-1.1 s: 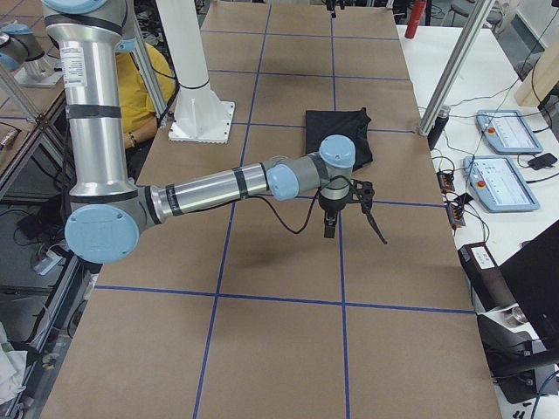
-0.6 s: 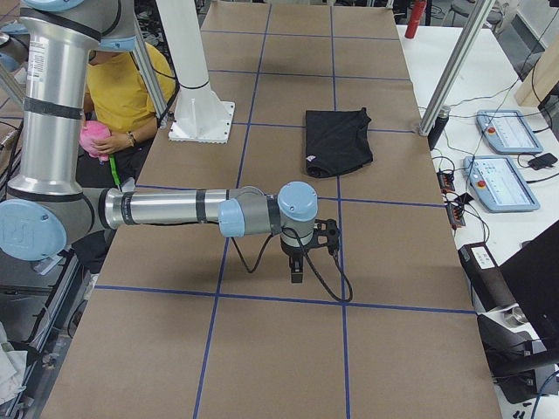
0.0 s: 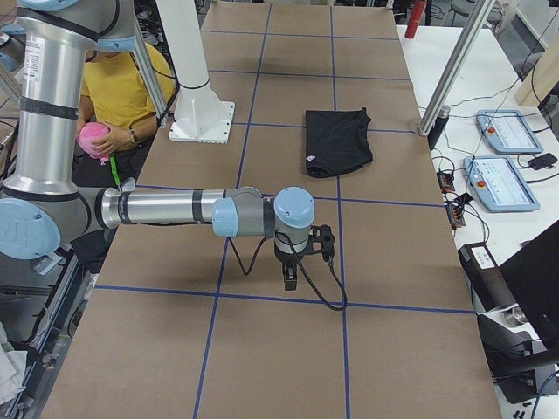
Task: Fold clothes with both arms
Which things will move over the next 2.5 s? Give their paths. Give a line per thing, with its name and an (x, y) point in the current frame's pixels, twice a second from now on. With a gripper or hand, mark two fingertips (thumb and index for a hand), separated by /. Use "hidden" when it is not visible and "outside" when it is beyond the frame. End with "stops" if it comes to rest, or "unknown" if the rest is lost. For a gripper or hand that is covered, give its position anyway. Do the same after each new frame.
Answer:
pink plush toy: (93, 139) (93, 138) (93, 138) (91, 141) (90, 146) (89, 149)
human hand: (94, 141)/(90, 147) (94, 138)/(90, 146) (94, 135)/(89, 146) (94, 141)/(89, 151) (93, 149)/(89, 157) (93, 155)/(89, 161)
robot's right gripper: (286, 254)/(289, 284) (287, 253)/(290, 283) (289, 251)/(291, 280) (290, 250)/(292, 279) (296, 247)/(299, 276) (297, 246)/(300, 276)

